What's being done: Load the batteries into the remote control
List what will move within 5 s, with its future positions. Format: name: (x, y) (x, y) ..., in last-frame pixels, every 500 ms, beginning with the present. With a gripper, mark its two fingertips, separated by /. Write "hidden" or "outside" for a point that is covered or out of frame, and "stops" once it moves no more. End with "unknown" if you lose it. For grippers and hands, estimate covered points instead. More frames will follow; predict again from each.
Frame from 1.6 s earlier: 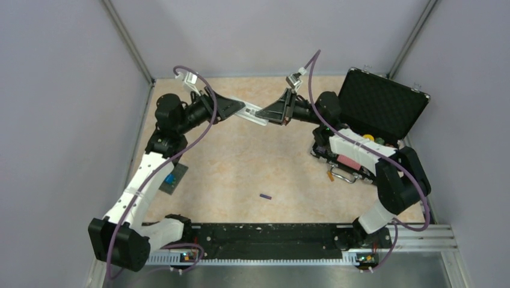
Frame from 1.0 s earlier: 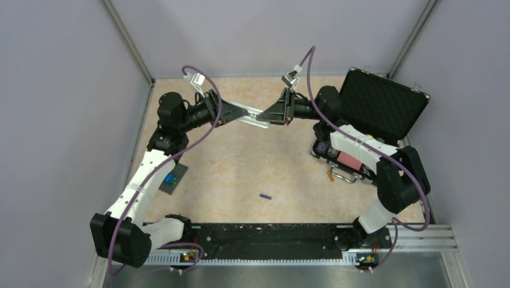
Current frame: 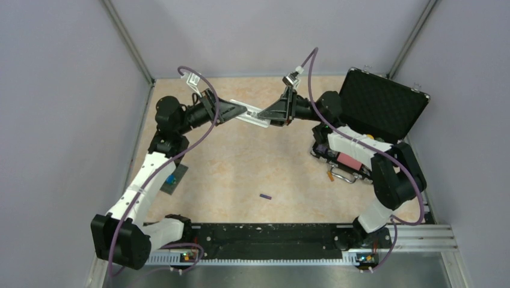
white remote control: (249, 113) (248, 113) (246, 114) (244, 114) (243, 112) (242, 113) (241, 115) (243, 115) (253, 148) (254, 162) (255, 163)
small white battery cover: (255, 115) (254, 115) (253, 116) (252, 117) (251, 115) (251, 115) (250, 116) (252, 117) (259, 148) (259, 162) (260, 162)
robot's left gripper: (244, 108)/(245, 107) (239, 108)/(241, 108) (240, 109)/(243, 109) (240, 110)/(243, 110) (239, 108)/(241, 108) (240, 108)/(242, 108) (238, 110)/(240, 110) (239, 111)/(241, 111) (249, 147)/(252, 145) (250, 157)/(253, 156) (249, 158)/(252, 156)
robot's right gripper: (259, 114)/(257, 118) (269, 104)/(273, 107) (260, 115)/(264, 116) (259, 118)/(260, 118) (257, 114)/(259, 115) (255, 112)/(257, 113) (259, 115)/(262, 116) (260, 116)/(260, 117) (269, 135)/(273, 137) (270, 161)/(274, 162) (265, 162)/(268, 163)

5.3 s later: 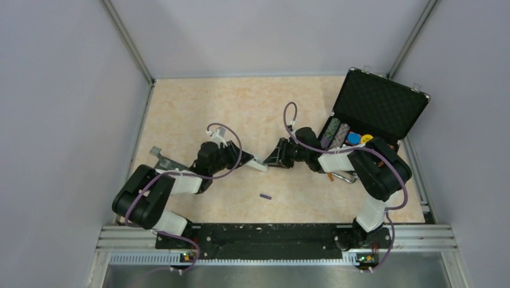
white remote control: (254, 162) (254, 162) (253, 161) (252, 160) (251, 159) (250, 157) (249, 156) (247, 154) (245, 155) (241, 161) (249, 161)
small white battery cover: (260, 162) (259, 161) (258, 160) (257, 159) (256, 158) (255, 156) (254, 155) (253, 152) (263, 154) (267, 156) (268, 156)
robot's left gripper: (249, 157)/(252, 156) (249, 157)/(252, 156) (249, 157)/(252, 155) (247, 155)/(251, 153) (247, 153)/(250, 151) (246, 150)/(250, 149) (245, 150)/(249, 148) (241, 146)/(245, 145) (239, 149)/(244, 148) (238, 152)/(243, 152) (250, 157)/(254, 158)
robot's right gripper: (264, 162)/(267, 164) (262, 161)/(265, 163) (261, 160)/(265, 163) (259, 158)/(263, 161) (259, 157)/(261, 160) (258, 156)/(260, 158) (258, 155)/(259, 158) (257, 151)/(258, 154) (262, 147)/(265, 150) (269, 150)/(274, 151) (272, 158)/(282, 151)

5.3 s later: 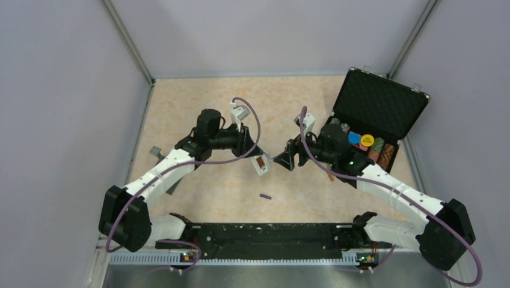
white remote control: (257, 159) (257, 157) (244, 153) (231, 150) (232, 153) (233, 153) (232, 152) (234, 148) (244, 152) (247, 156) (248, 158)
purple and blue battery: (265, 197) (265, 197) hidden hidden hidden hidden hidden (266, 166) (260, 157) (254, 158) (252, 158)
robot's left gripper: (260, 150)/(263, 152) (261, 147)/(263, 149) (245, 136)/(248, 138) (230, 140)/(234, 140) (230, 144)/(233, 143) (230, 145)/(233, 143) (230, 145)/(233, 143) (231, 139)/(235, 138) (244, 140)/(247, 140) (249, 147)/(251, 146) (250, 149)/(252, 147)
robot's right gripper: (274, 159)/(284, 149) (267, 161)/(277, 150) (269, 172)/(277, 164) (263, 201)/(268, 191) (264, 198)/(268, 190) (263, 197)/(266, 191) (263, 194)/(263, 192) (265, 166)/(266, 165) (262, 156)/(263, 155) (253, 159)/(254, 158) (251, 154)/(252, 153)

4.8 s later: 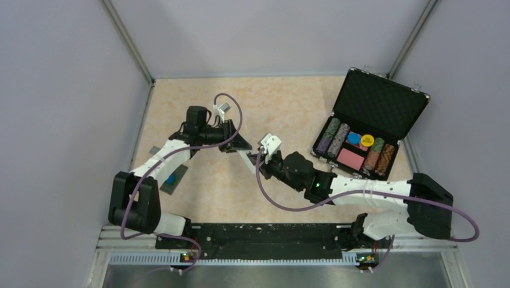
white remote control: (248, 158) (248, 159) (248, 159) (248, 159) (247, 160) (248, 160) (248, 153) (248, 146) (249, 140) stops
purple and blue battery: (252, 158) (252, 158) (252, 158) (251, 158) (251, 158) (251, 159) (252, 153) (252, 146) (253, 140) stops
robot's left gripper: (249, 149)/(252, 147) (250, 150)/(252, 148) (250, 149)/(252, 147) (250, 149)/(252, 147) (250, 149)/(252, 148) (249, 151)/(251, 149) (248, 145)/(251, 143) (246, 138)/(249, 136) (246, 131)/(249, 128) stops
robot's right gripper: (251, 156)/(252, 155) (251, 153)/(252, 152) (251, 153)/(252, 152) (251, 156)/(252, 155) (251, 158)/(255, 155) (252, 162)/(263, 152) (260, 141)/(281, 134) (257, 133)/(273, 142) (251, 132)/(263, 147) (248, 130)/(258, 147) (249, 130)/(258, 147)

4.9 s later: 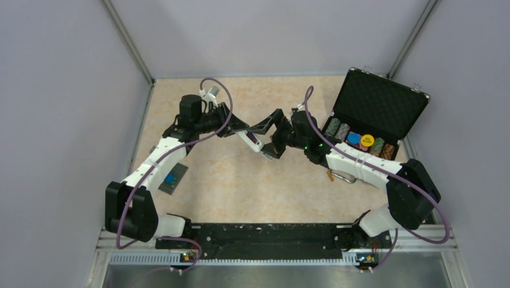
robot's right gripper: (249, 130)/(258, 146) (250, 131)/(258, 147) (250, 135)/(257, 149) (251, 137)/(257, 150) (251, 134)/(257, 147) (250, 136)/(255, 148) (249, 134)/(254, 146) (251, 134)/(255, 144) (253, 134)/(257, 144) (256, 134)/(260, 144) (257, 136)/(262, 146)

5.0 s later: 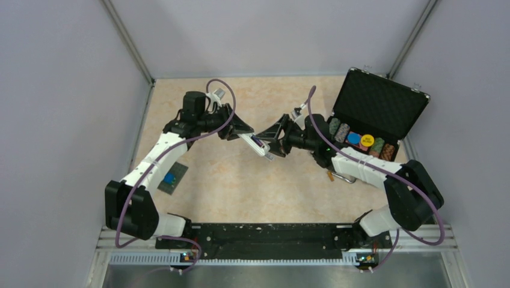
white remote control: (253, 142) (251, 140) (248, 144) (247, 143) (246, 135) (244, 133) (245, 131) (246, 131) (248, 134) (256, 145) (271, 152)
purple and blue battery: (257, 142) (255, 140) (251, 146) (251, 147) (251, 137) (249, 135) (250, 132) (251, 132) (253, 134) (259, 146) (274, 155)
orange battery: (330, 176) (330, 176) (330, 176) (330, 176) (330, 176) (330, 176) (330, 176) (330, 176) (327, 175) (318, 172) (295, 147)
robot's left gripper: (250, 133)/(253, 129) (250, 130)/(253, 129) (248, 134)/(250, 136) (248, 135)/(250, 138) (245, 126)/(247, 128) (243, 125)/(246, 126) (243, 123)/(246, 124) (244, 123)/(247, 124) (245, 125)/(248, 125) (255, 135)/(257, 135) (274, 143)/(274, 143)
robot's right gripper: (257, 136)/(262, 146) (269, 128)/(278, 139) (276, 127)/(288, 127) (275, 142)/(286, 139) (287, 151)/(300, 150) (317, 156)/(327, 157) (328, 177)/(336, 179) (327, 175)/(334, 177) (328, 174)/(329, 174) (319, 172)/(320, 172) (293, 144)/(294, 144)

